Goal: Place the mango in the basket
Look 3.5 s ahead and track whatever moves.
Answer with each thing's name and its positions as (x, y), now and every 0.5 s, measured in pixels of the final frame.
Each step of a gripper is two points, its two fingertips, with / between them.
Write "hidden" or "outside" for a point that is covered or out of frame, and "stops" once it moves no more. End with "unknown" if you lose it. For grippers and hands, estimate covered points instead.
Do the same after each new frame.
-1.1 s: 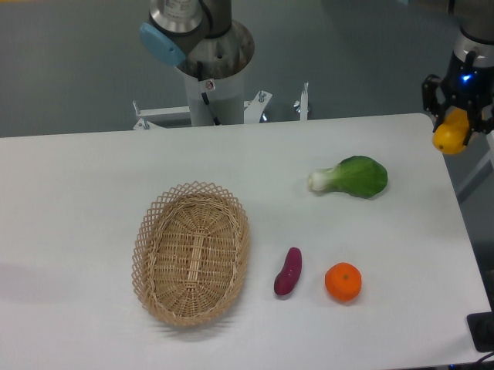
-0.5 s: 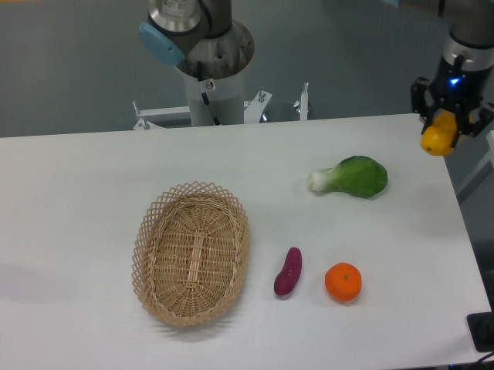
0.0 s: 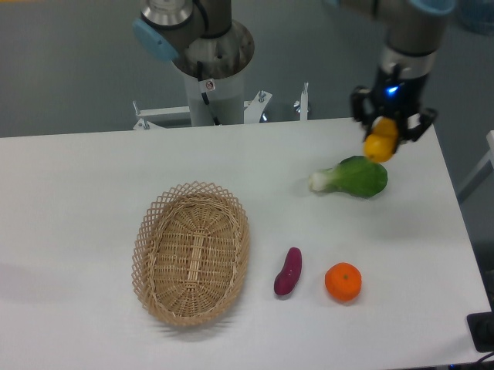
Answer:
yellow mango: (381, 140) (292, 187) (218, 238) (205, 245) (192, 253) (186, 256) stops
gripper: (394, 147)/(367, 137) (307, 189)/(280, 183) (234, 241)/(208, 236) (204, 254)/(179, 249) (210, 256)/(169, 248) (270, 257)/(222, 254) (372, 202)/(321, 197) (429, 152)/(380, 137)

